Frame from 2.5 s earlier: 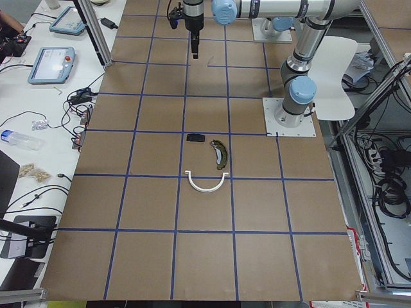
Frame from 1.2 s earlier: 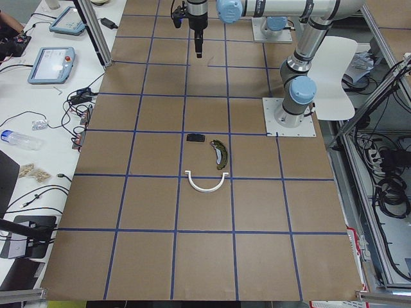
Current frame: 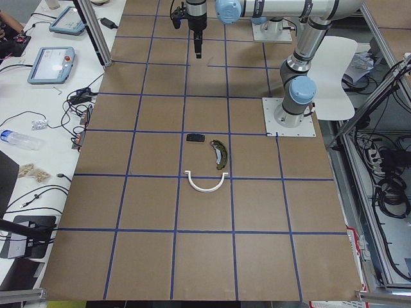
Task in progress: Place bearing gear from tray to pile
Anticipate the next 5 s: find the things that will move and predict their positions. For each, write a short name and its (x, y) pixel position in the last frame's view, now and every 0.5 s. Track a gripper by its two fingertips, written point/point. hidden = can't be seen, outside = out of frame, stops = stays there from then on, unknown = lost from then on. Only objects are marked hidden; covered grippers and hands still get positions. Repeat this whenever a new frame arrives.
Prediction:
robot's right gripper: outside outside outside outside outside outside outside outside (184, 6)/(184, 5) (188, 40)/(187, 38) (193, 63)/(193, 61)

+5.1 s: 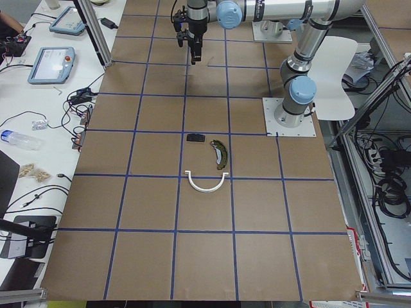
small black bearing gear: (193, 63) (193, 67) (193, 70) (193, 70) (193, 70) (193, 70) (193, 70) (193, 70) (193, 69) (184, 71) (182, 87)
robot's left gripper: (199, 62)/(199, 49) (197, 63)/(198, 50) (193, 67)/(193, 54) (191, 65)/(190, 54) (192, 67)/(191, 56) (194, 72)/(193, 62) (195, 73)/(195, 66) (195, 74)/(195, 68) (194, 72)/(194, 70) (186, 71)/(186, 70) (178, 84)/(179, 82)
robot's right gripper: (194, 65)/(193, 63) (190, 54)/(188, 47) (182, 13)/(180, 4) outside outside outside outside outside outside outside outside

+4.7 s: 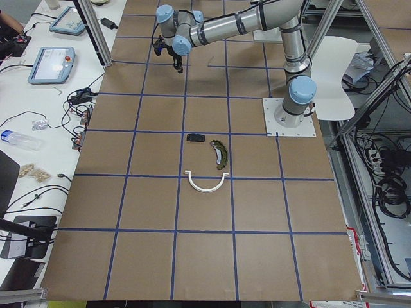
small black bearing gear: (180, 71) (183, 96) (186, 121) (193, 144) (195, 148) (196, 151) stops
small black bearing gear: hidden hidden (179, 10) (183, 34) (187, 52) (191, 69) (191, 69) hidden hidden hidden (191, 69)
robot's left gripper: (182, 73)/(182, 72) (179, 92)/(179, 90) (188, 121)/(188, 119) (195, 146)/(195, 143) (198, 150)/(199, 148) (198, 152)/(198, 149) (196, 154)/(198, 145) (187, 143)/(191, 128) (179, 107)/(182, 94) (182, 82)/(184, 70) (188, 72)/(190, 61)
robot's right gripper: outside outside (180, 10)/(180, 7) (183, 36)/(184, 34) (192, 64)/(193, 62) (190, 62)/(192, 55) (184, 21)/(184, 11) outside outside outside outside

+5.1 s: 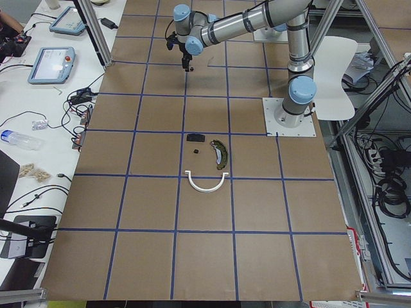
small black bearing gear: (191, 69) (191, 69) (191, 69) (190, 69) (184, 68) (178, 69) (174, 81) (176, 105) (181, 131) (185, 148) (187, 154)
robot's left gripper: (188, 72)/(191, 61) (191, 72)/(194, 61) (190, 74)/(193, 65) (191, 74)/(193, 67) (189, 71)/(189, 68) (179, 70)/(180, 67) (175, 82)/(176, 79) (174, 105)/(175, 101) (184, 137)/(185, 133) (186, 149)/(187, 145) (189, 155)/(190, 151)

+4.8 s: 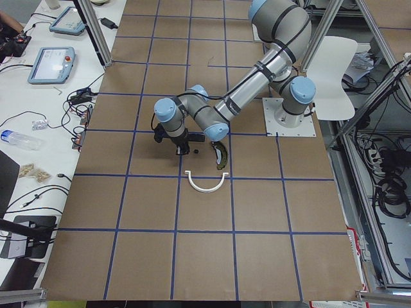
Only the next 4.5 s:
small black bearing gear: (186, 153) (190, 155) (192, 156) (194, 156) stops
robot's left gripper: (187, 153)/(188, 149) (191, 157)/(192, 152) (197, 155)/(198, 151) (196, 156)/(197, 152) (195, 158)/(197, 147) (191, 153)/(195, 137) (179, 119)/(184, 104) (182, 79)/(187, 66) (191, 59)/(195, 46) (201, 53)/(205, 41)

